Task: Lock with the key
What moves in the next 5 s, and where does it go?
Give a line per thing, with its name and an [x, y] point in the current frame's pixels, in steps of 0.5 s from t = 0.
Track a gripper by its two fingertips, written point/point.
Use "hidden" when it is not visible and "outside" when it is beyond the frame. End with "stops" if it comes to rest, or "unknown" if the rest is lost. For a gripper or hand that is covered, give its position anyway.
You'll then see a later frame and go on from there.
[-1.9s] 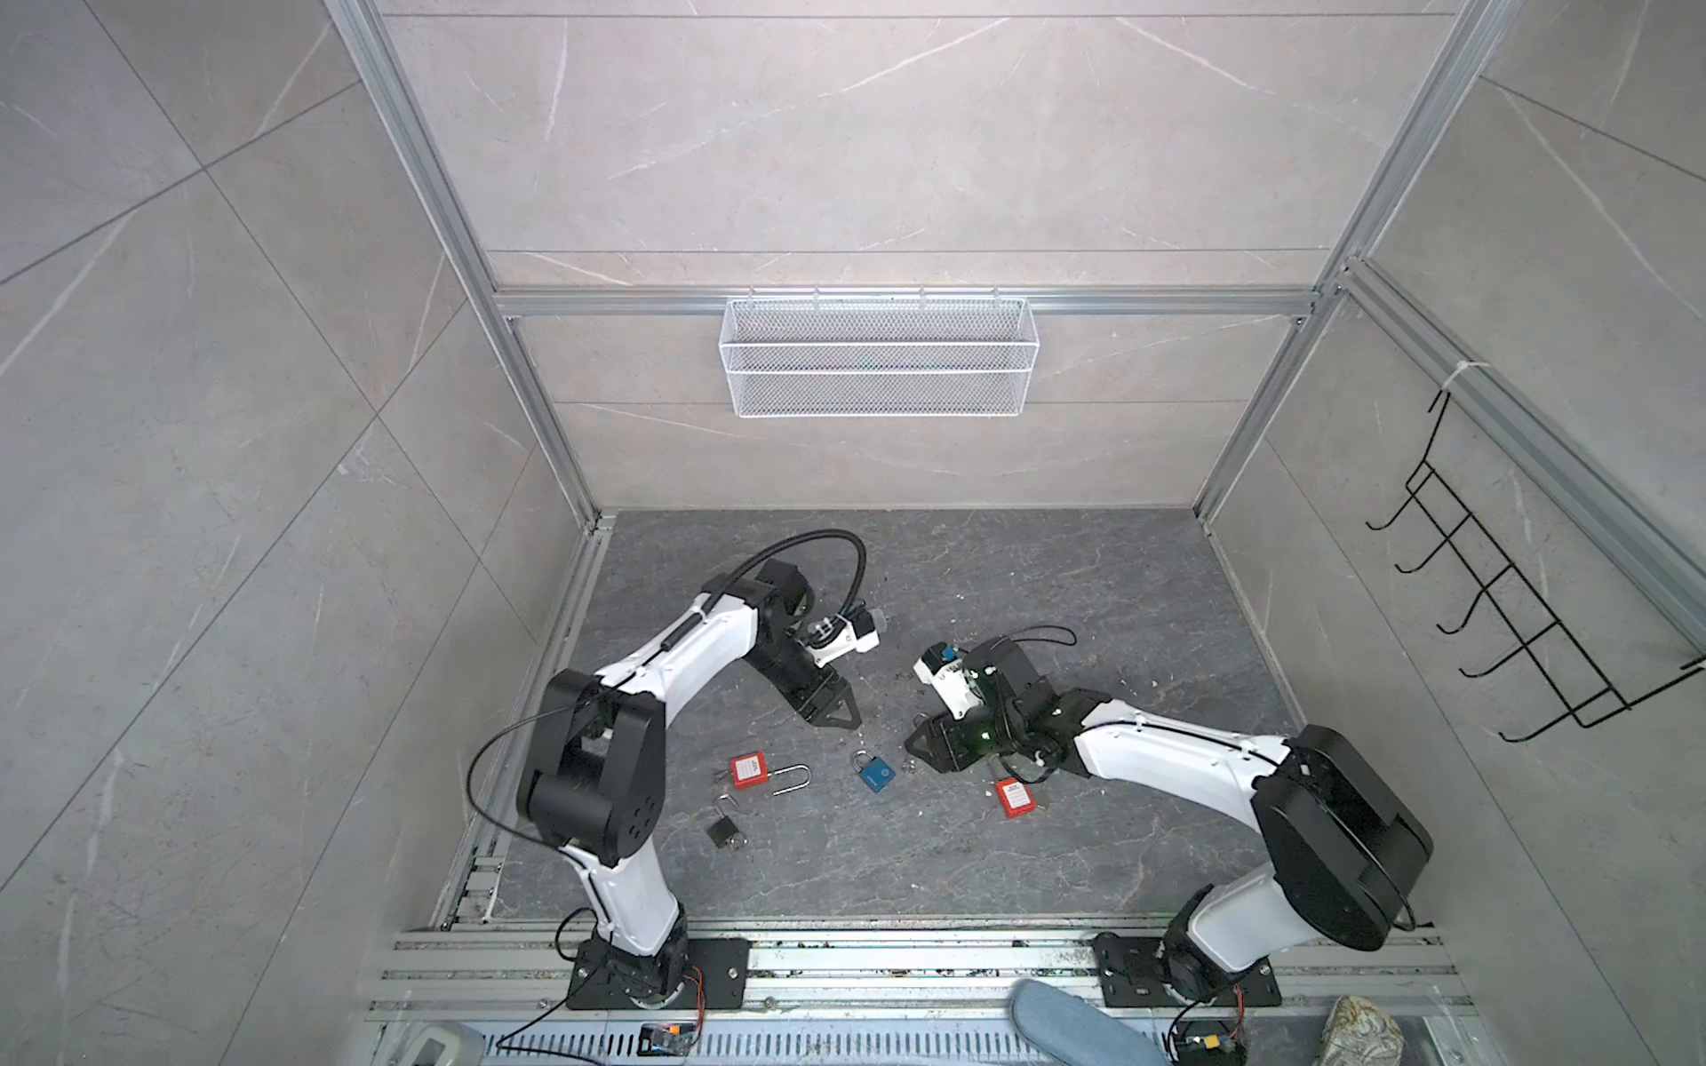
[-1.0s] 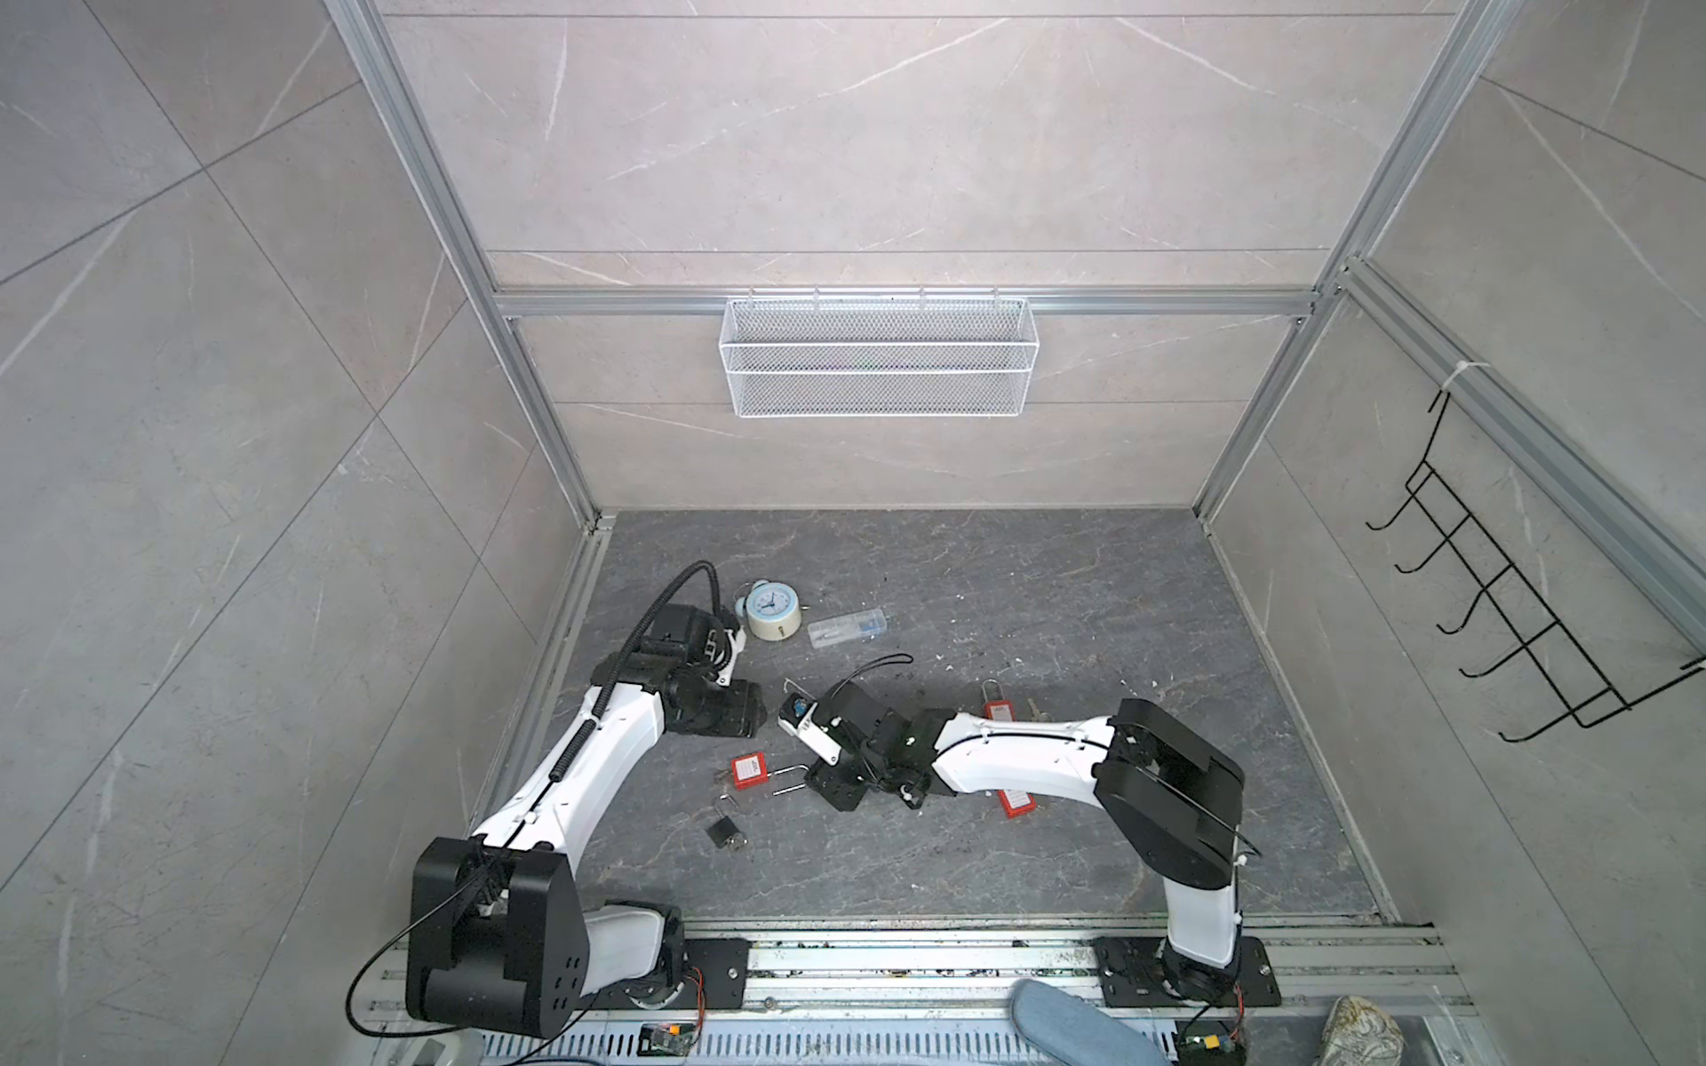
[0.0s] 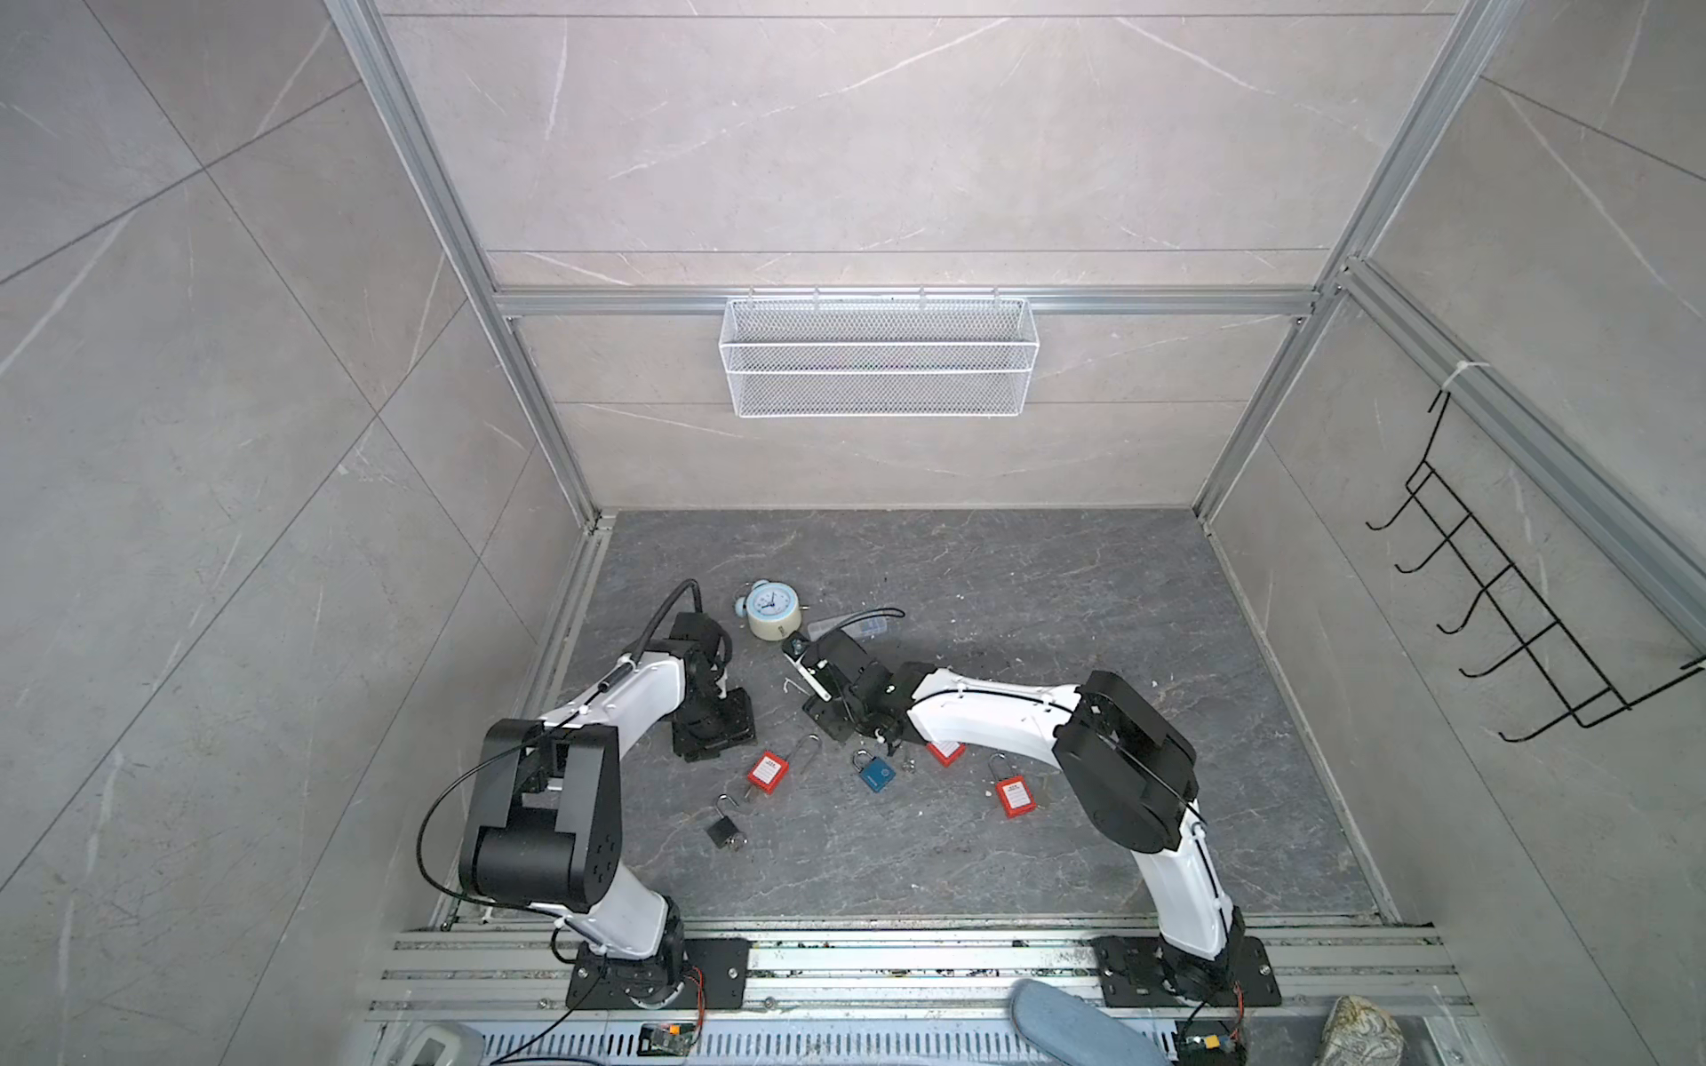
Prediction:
red padlock with long shackle: [773, 765] [783, 776] [792, 787] [801, 788] [809, 786] [813, 789] [813, 789] [813, 789] hidden hidden hidden
left gripper: [754, 730]/[728, 754] [769, 742]/[740, 765] [783, 754]/[752, 776] [787, 766]/[759, 788] [789, 778]/[764, 800] [774, 734]/[759, 760] [749, 655]/[744, 691] [735, 648]/[732, 688] [733, 652]/[730, 694] [752, 661]/[749, 701] [796, 679]/[792, 712]
right gripper: [805, 709]/[834, 738] [810, 750]/[840, 781] [815, 791]/[847, 823] [804, 763]/[834, 794] [789, 718]/[817, 748] [785, 734]/[817, 757] [791, 780]/[827, 792] [790, 802]/[825, 806] [802, 824]/[824, 820] [816, 826]/[834, 829] [848, 786]/[861, 794]

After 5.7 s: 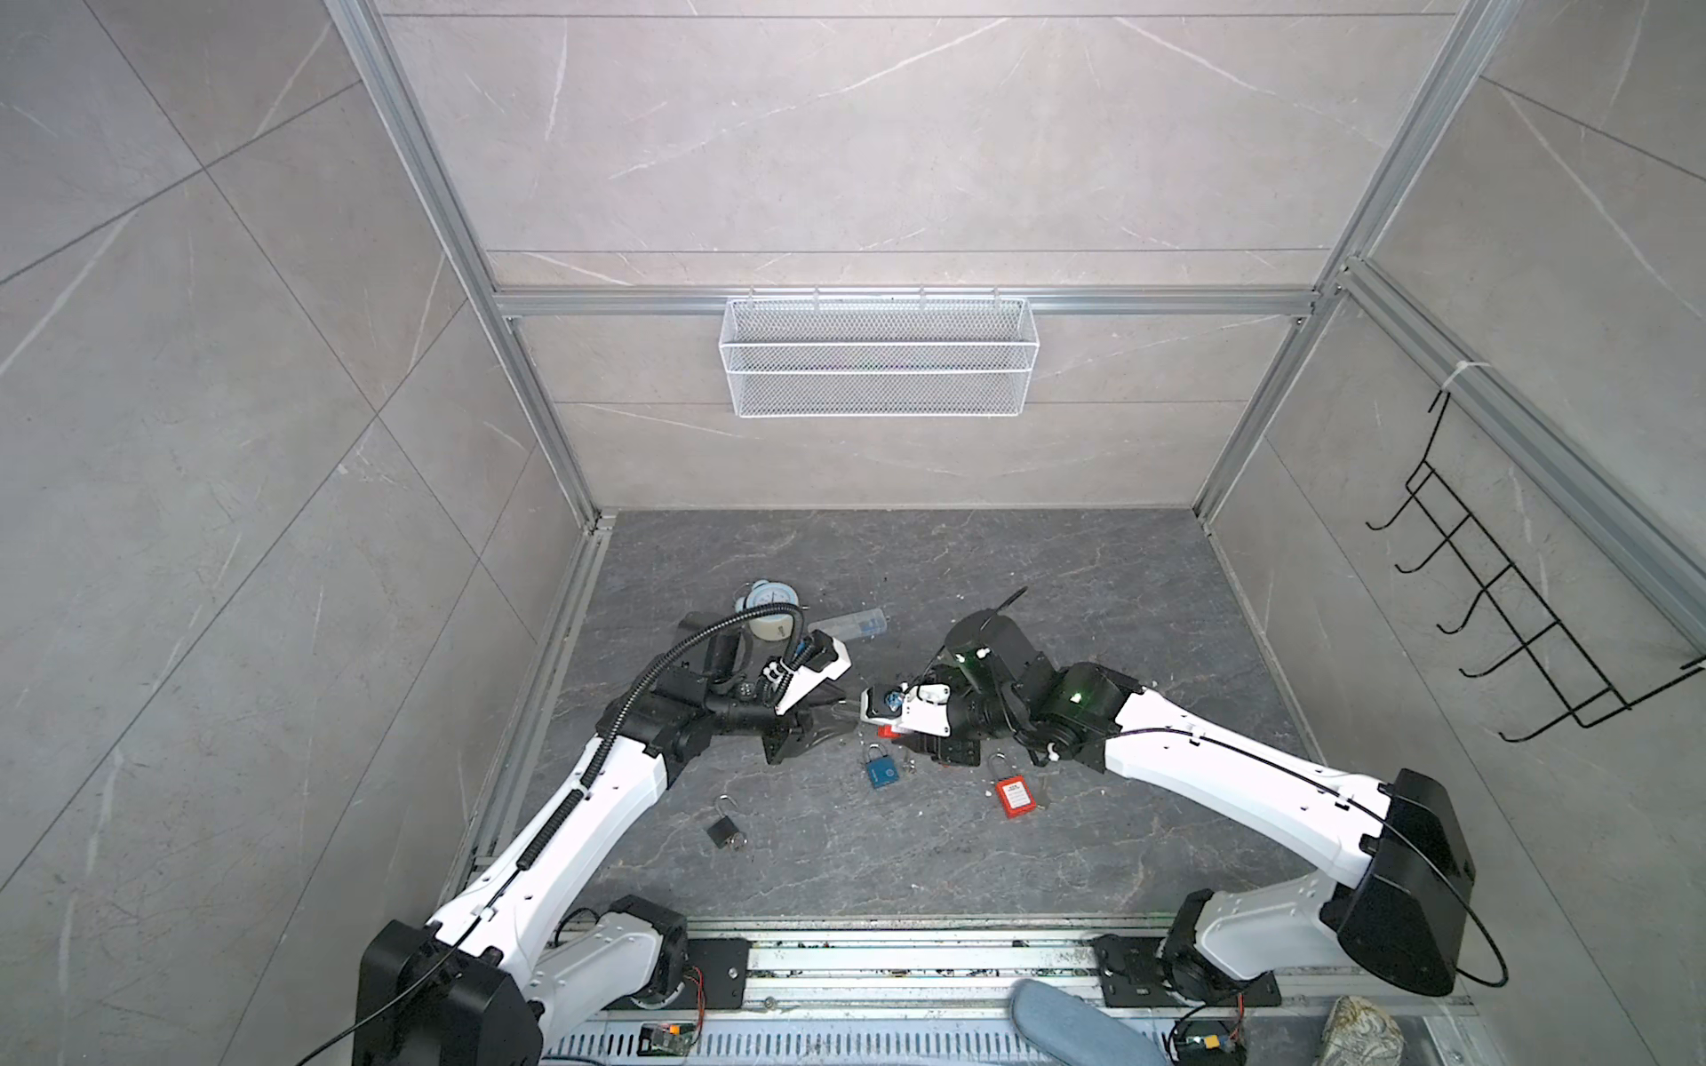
red padlock with long shackle: [882, 728] [888, 714] [890, 694] [888, 675] [894, 669] [896, 663] [896, 660] [894, 663] [895, 657] stops
left gripper: [858, 704]/[853, 728] [861, 698]/[856, 712] [863, 689]/[858, 703] [868, 673]/[863, 686] [880, 667]/[874, 680] [872, 669]/[871, 689] [862, 672]/[866, 696] [863, 665]/[866, 686] [870, 653]/[871, 672] [878, 653]/[877, 670] [884, 662]/[881, 676]
right gripper: [893, 730]/[898, 746] [896, 720]/[904, 744] [898, 684]/[904, 708] [898, 662]/[904, 688] [907, 656]/[910, 683] [907, 648]/[912, 676] stops

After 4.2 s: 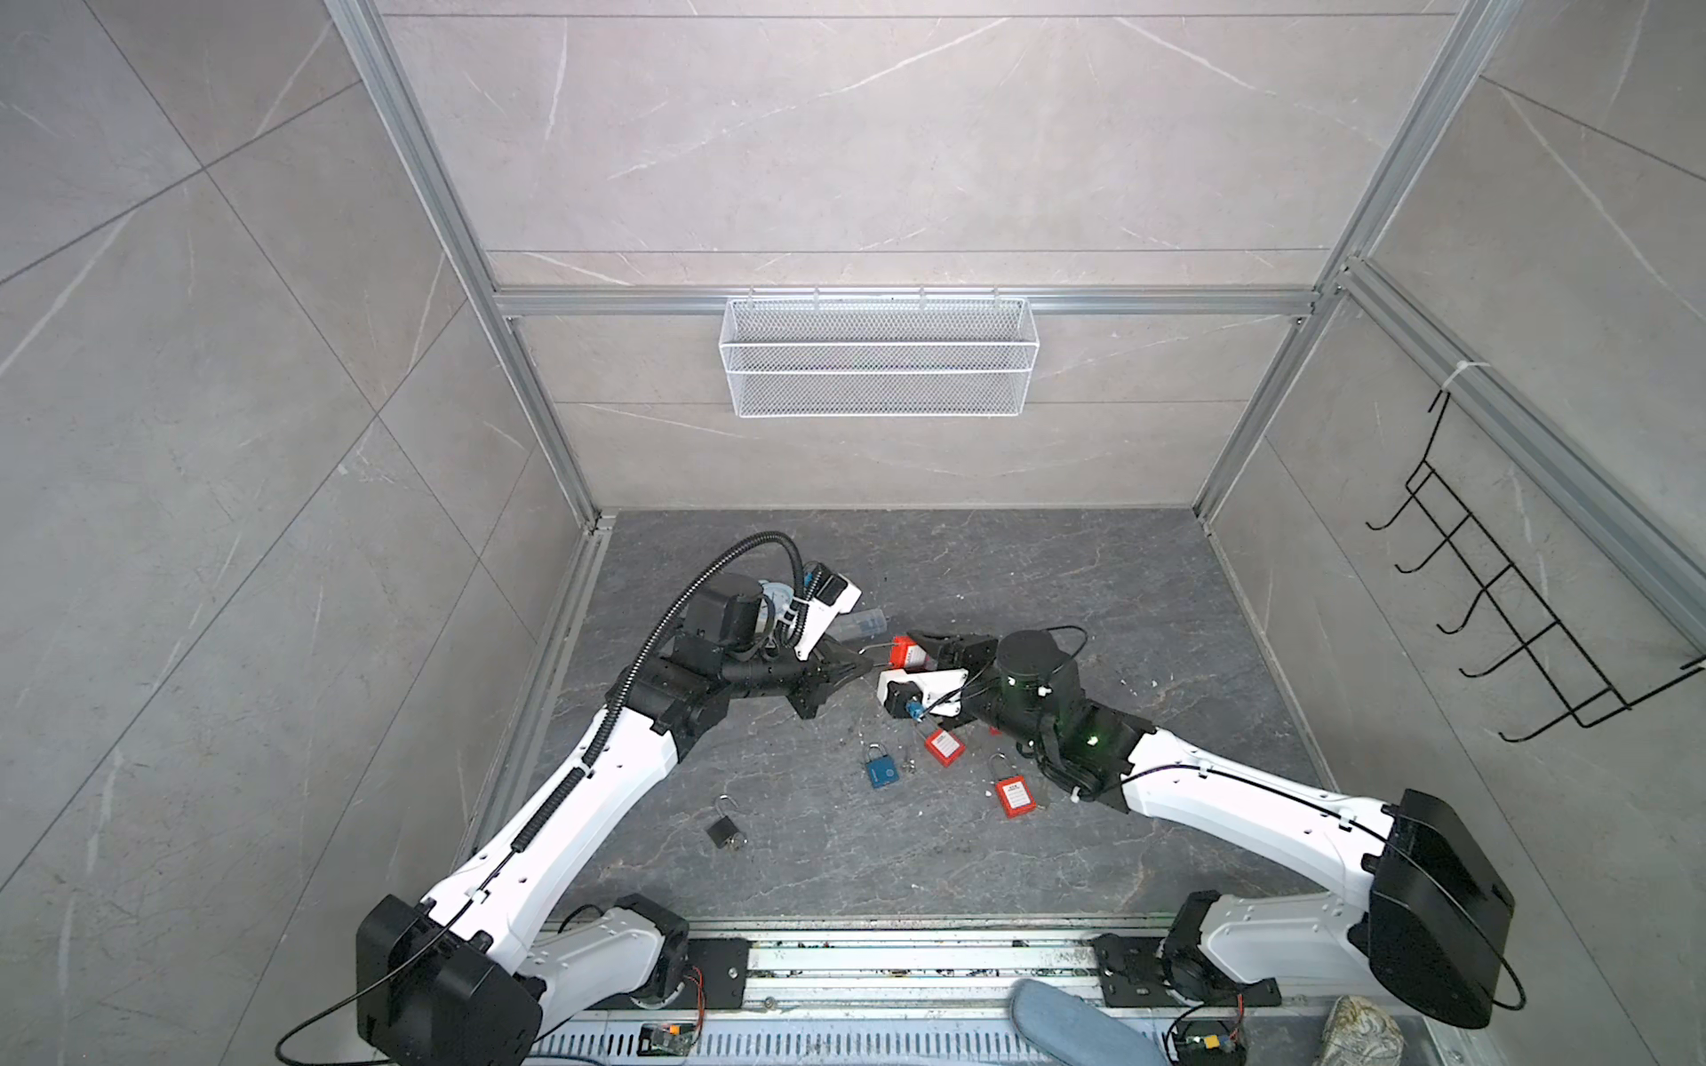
red padlock with long shackle: [896, 653] [903, 656] [910, 660] [913, 673] [916, 689] [915, 694] [920, 701] stops
left gripper: [874, 648]/[874, 666] [880, 656]/[879, 672] [885, 664]/[882, 677] [886, 670]/[883, 683] [888, 686]/[885, 697] [889, 692]/[886, 702] [893, 698]/[890, 709] stops
right gripper: [909, 634]/[914, 666] [912, 636]/[917, 668] [928, 643]/[932, 671] [977, 673]/[980, 684] [961, 692]/[964, 702] [957, 700]/[960, 708] [956, 708]/[959, 718] [954, 713]/[956, 724] stops

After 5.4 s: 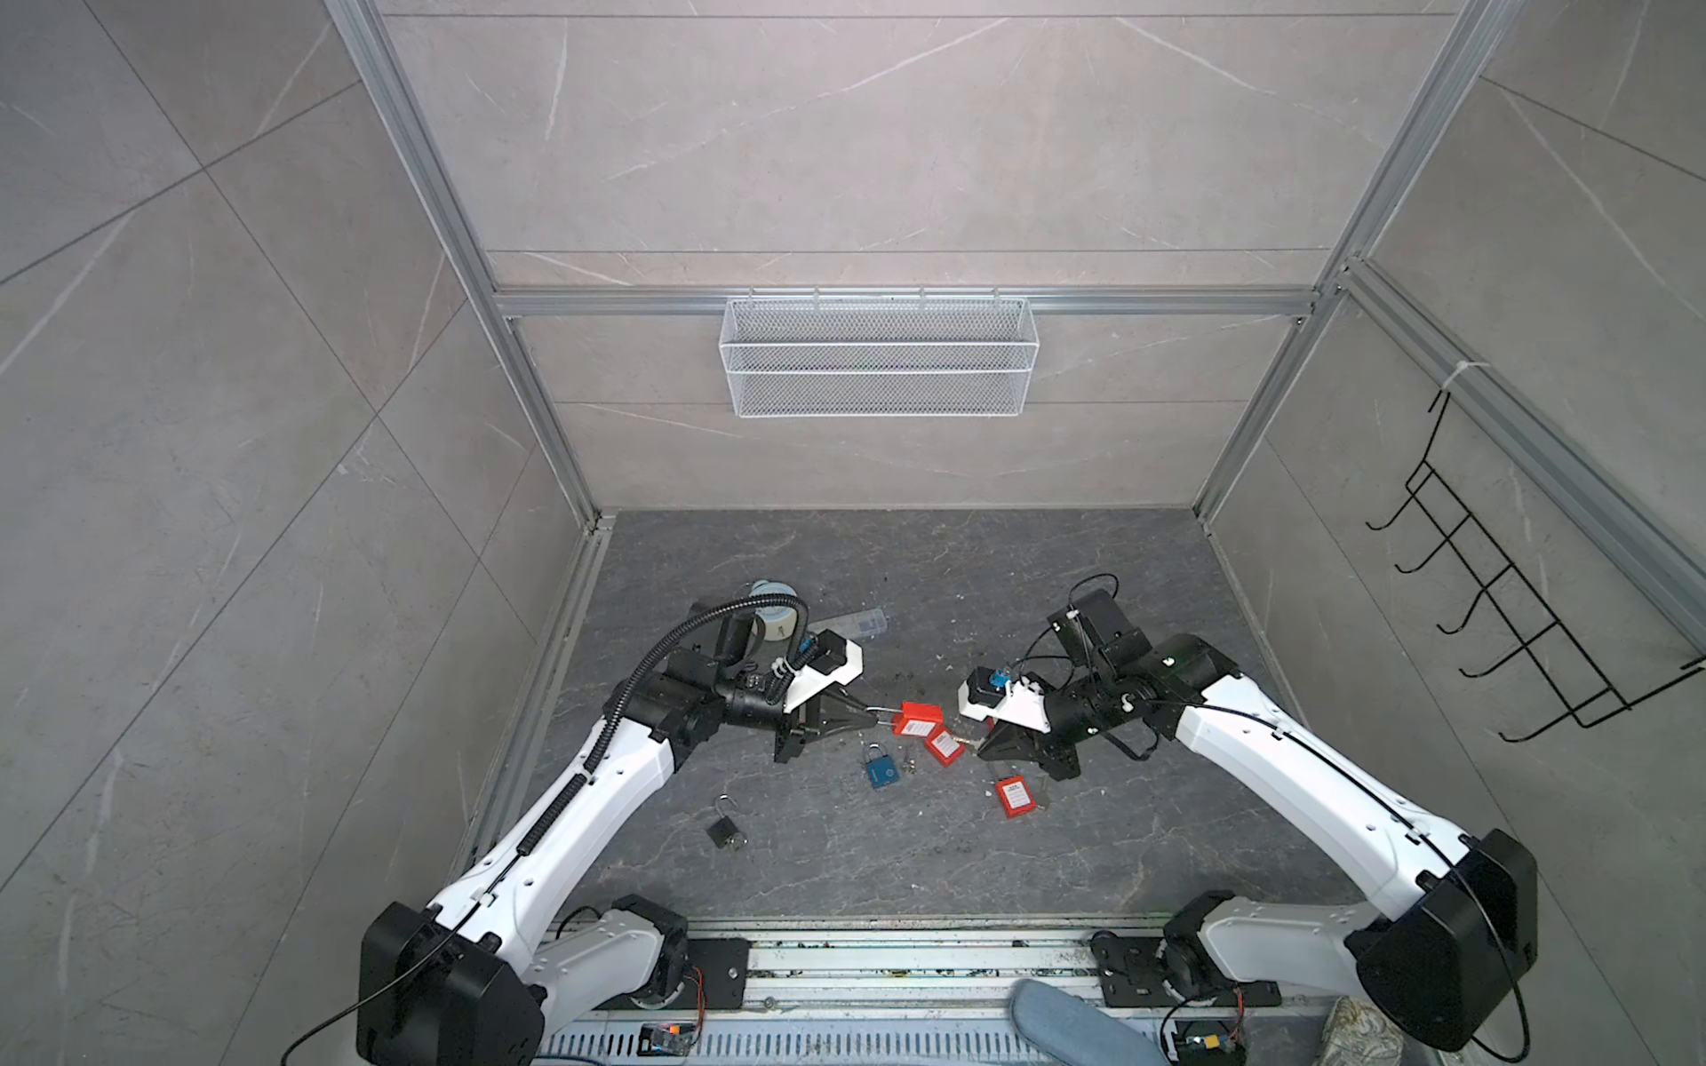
red padlock with long shackle: [909, 717] [876, 727] [854, 748] [832, 770] [824, 770] hidden hidden hidden hidden hidden hidden
left gripper: [880, 712]/[877, 722] [857, 712]/[852, 722] [840, 730]/[833, 738] [823, 749]/[815, 755] [813, 739]/[801, 748] [786, 702]/[768, 728] [760, 666]/[734, 708] [716, 626]/[706, 670] stops
right gripper: [976, 744]/[978, 754] [963, 704]/[973, 717] [933, 720]/[947, 741] [901, 741]/[919, 770] [861, 769]/[886, 803] [818, 777]/[849, 810] [776, 785]/[812, 817] [718, 822]/[755, 856] [699, 828]/[736, 863] [709, 834]/[738, 861] [736, 847]/[765, 869]

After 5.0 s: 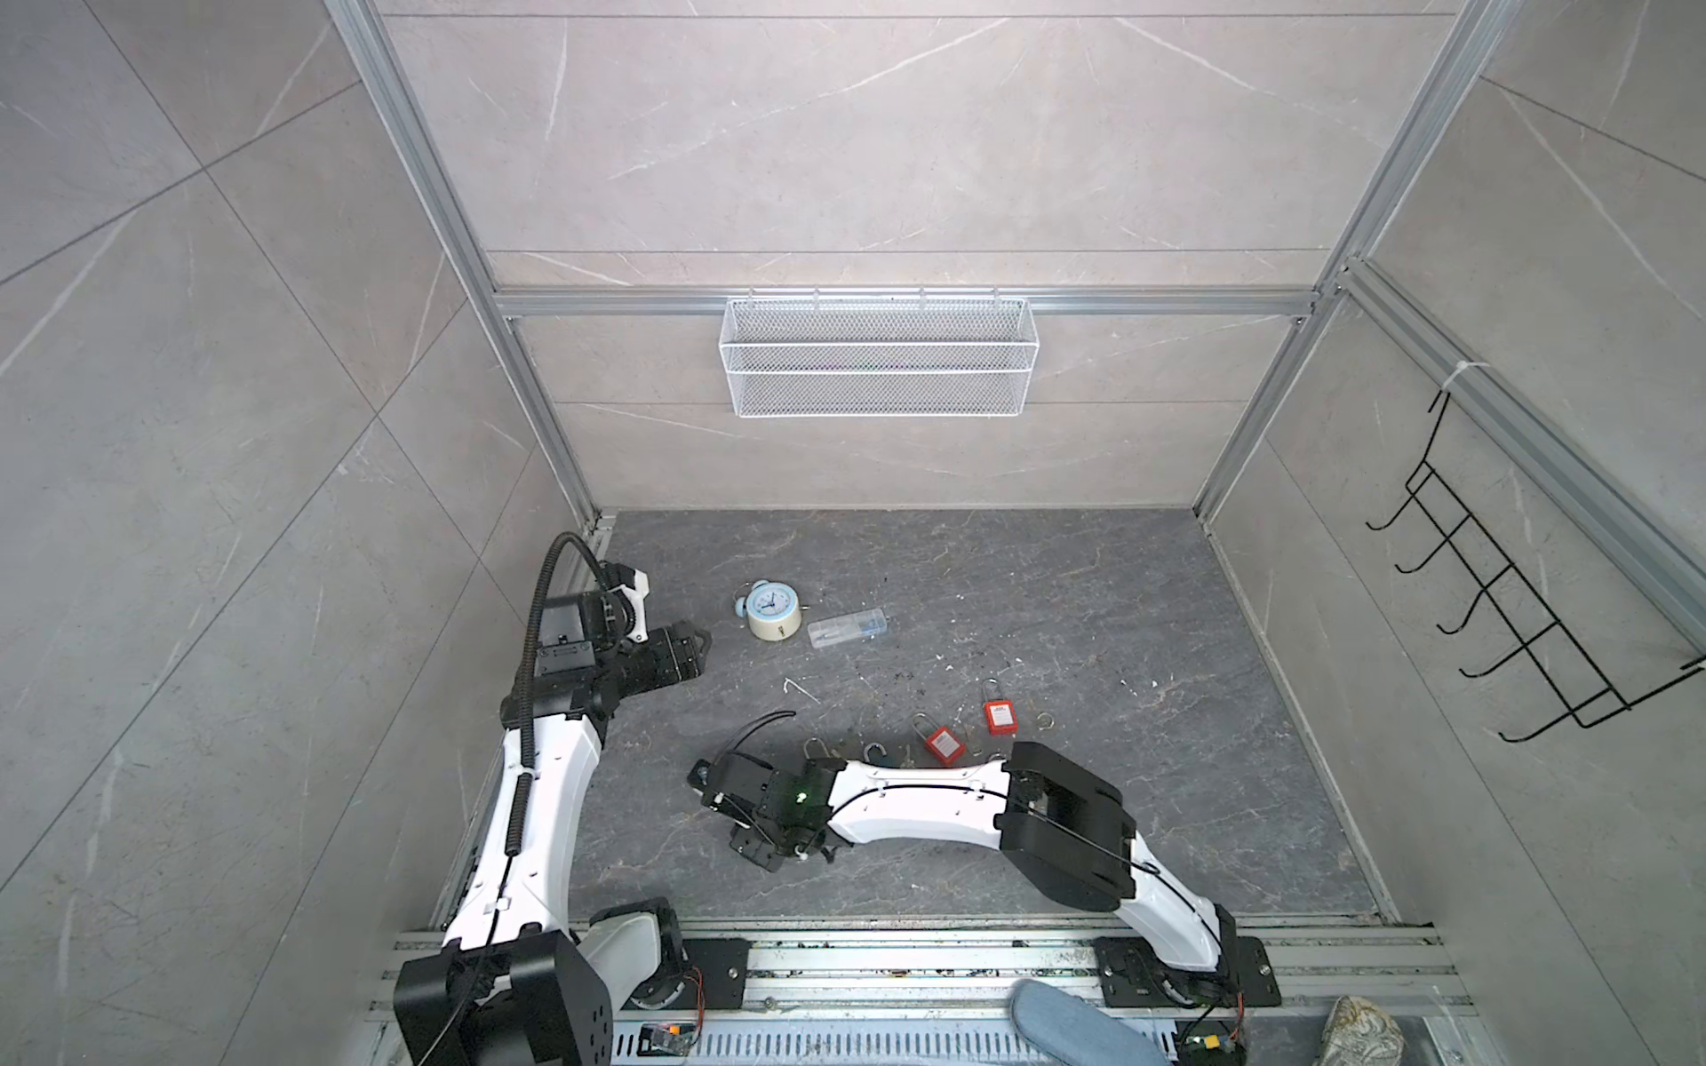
left gripper: [706, 634]/[701, 672] [754, 661]/[731, 702] [790, 684]/[766, 722] [818, 704]/[802, 734] [847, 725]/[838, 747] [862, 728]/[857, 746] [869, 721]/[863, 738] stops
right gripper: [736, 847]/[765, 869] [810, 752]/[828, 768] [849, 717]/[861, 731] [864, 723]/[874, 736] [879, 728]/[888, 741] [893, 728]/[899, 741] stops

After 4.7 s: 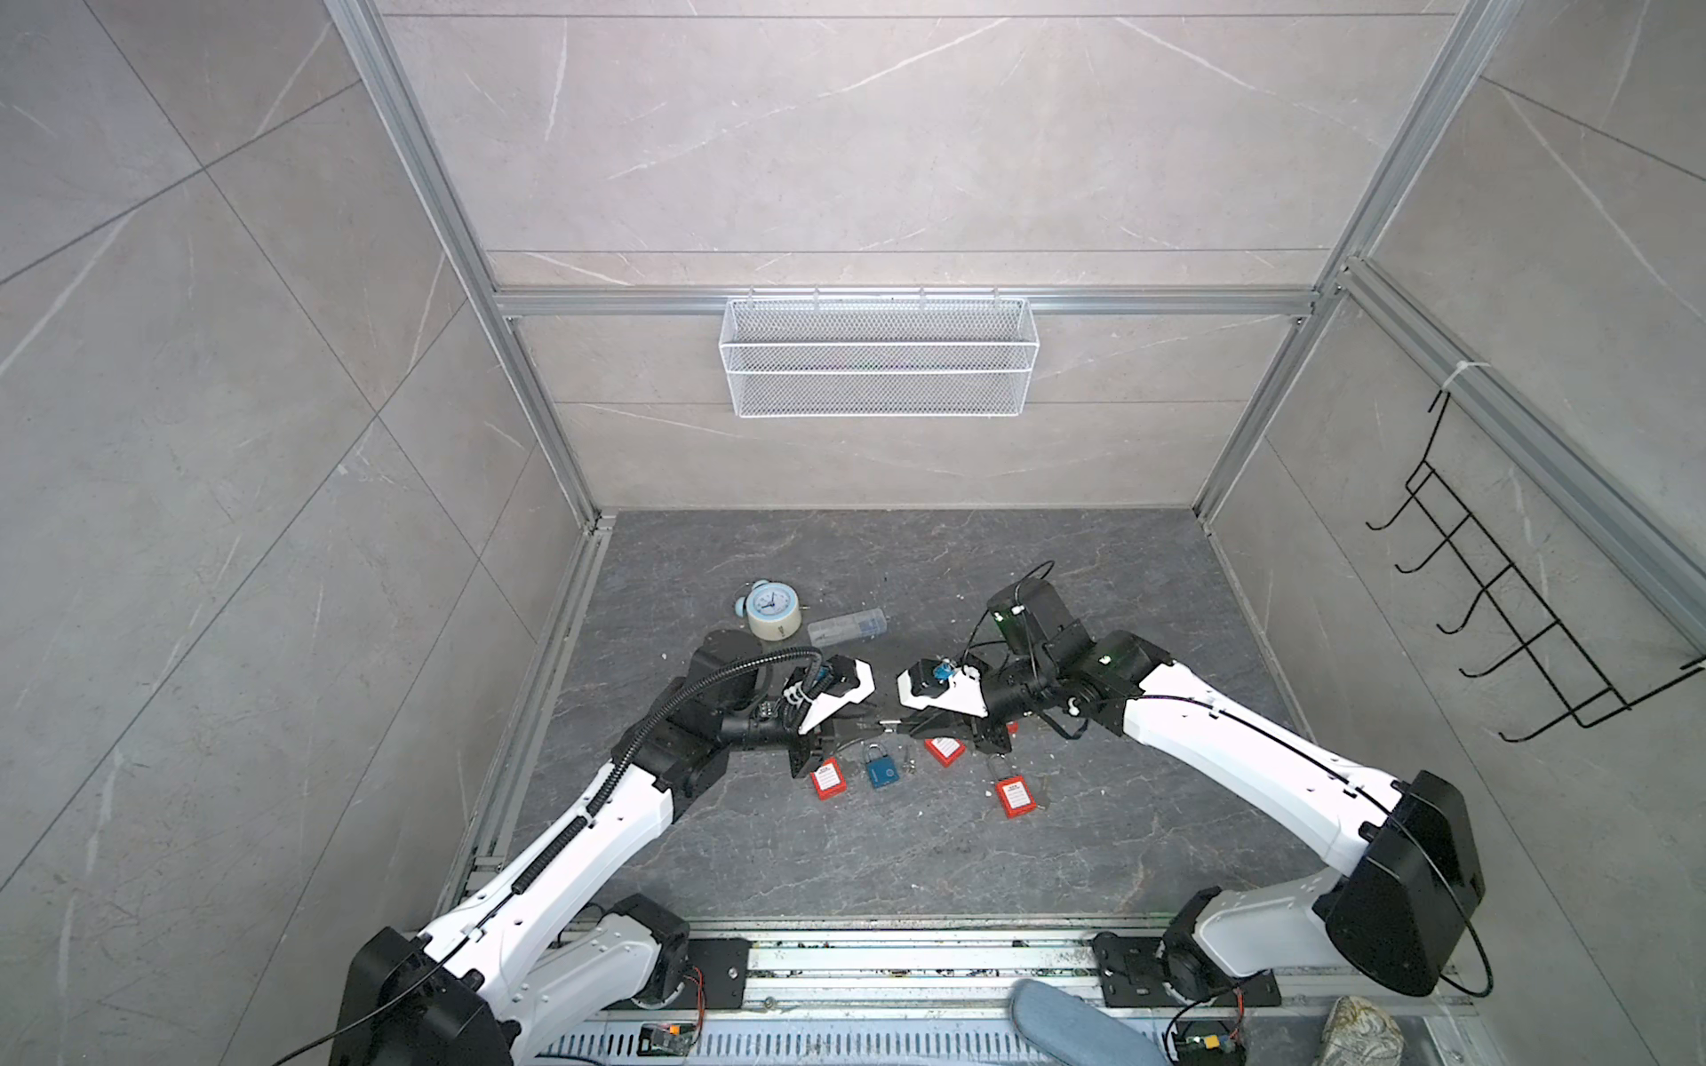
small black padlock: [898, 725] [898, 725] [896, 727] [893, 733] [897, 736] [905, 738] [905, 738] [900, 737] [895, 767] [896, 809] [901, 845]
left gripper: [877, 720]/[872, 738] [884, 720]/[878, 738] [888, 722]/[882, 738] [892, 727]/[886, 741] [895, 731]/[889, 744] [898, 733]/[892, 744] [898, 733]/[893, 744] [895, 731]/[890, 744] [893, 761]/[885, 772] [895, 801]/[884, 809] [898, 831]/[888, 839]
right gripper: [904, 722]/[909, 736] [904, 722]/[909, 736] [902, 726]/[909, 738] [901, 733]/[909, 743] [908, 736]/[915, 746] [923, 736]/[928, 746] [922, 736]/[927, 746] [929, 737]/[935, 748] [958, 729]/[971, 744] [979, 740]/[1001, 766] [986, 776]/[1013, 815]

